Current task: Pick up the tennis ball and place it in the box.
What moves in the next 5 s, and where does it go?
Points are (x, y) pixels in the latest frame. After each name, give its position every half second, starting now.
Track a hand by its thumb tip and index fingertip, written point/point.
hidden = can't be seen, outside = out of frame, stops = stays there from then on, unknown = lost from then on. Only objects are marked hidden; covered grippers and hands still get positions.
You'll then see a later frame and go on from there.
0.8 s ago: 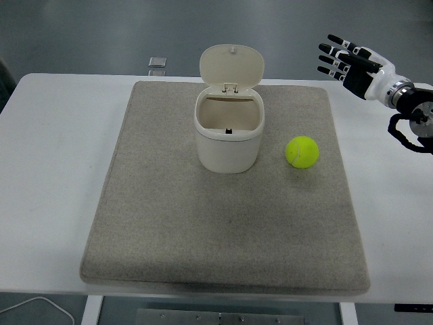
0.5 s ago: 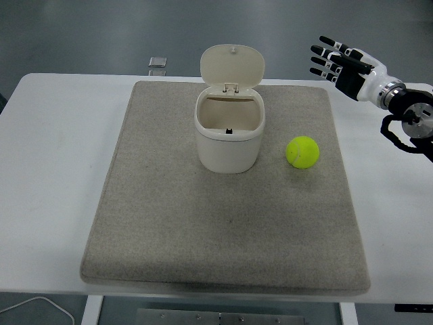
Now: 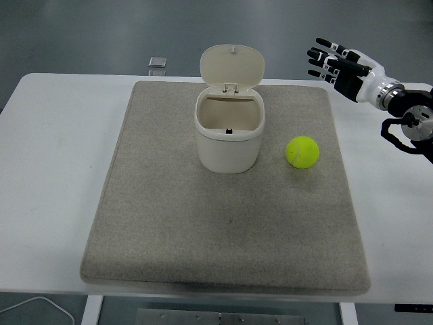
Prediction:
black and white robot hand: (327, 62)/(316, 40) (331, 55)/(320, 31) (312, 67)/(311, 36) (298, 84)/(302, 47) (303, 124)/(291, 81) (307, 155)/(286, 112) (308, 167)/(286, 126) (303, 169)/(282, 129) (302, 167)/(283, 136) (302, 166)/(283, 138) (301, 168)/(283, 141)

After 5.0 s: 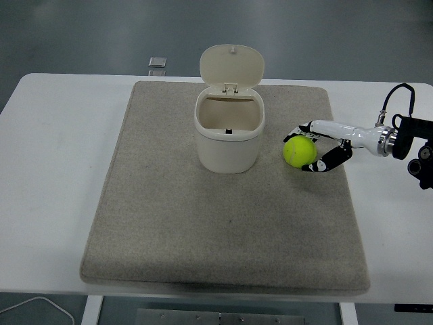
yellow tennis ball: (300, 152) (300, 150) (313, 127) (302, 109) (276, 95) (249, 97) (238, 100) (237, 103) (239, 105) (234, 125) (232, 129)
black and white robot hand: (301, 168)/(283, 141) (302, 167)/(284, 140) (315, 144)/(296, 115) (304, 129)/(282, 97) (278, 116)/(255, 82) (251, 117)/(229, 84) (239, 119)/(218, 87) (238, 122)/(218, 90) (240, 124)/(220, 92) (242, 128)/(217, 87) (274, 117)/(247, 75)

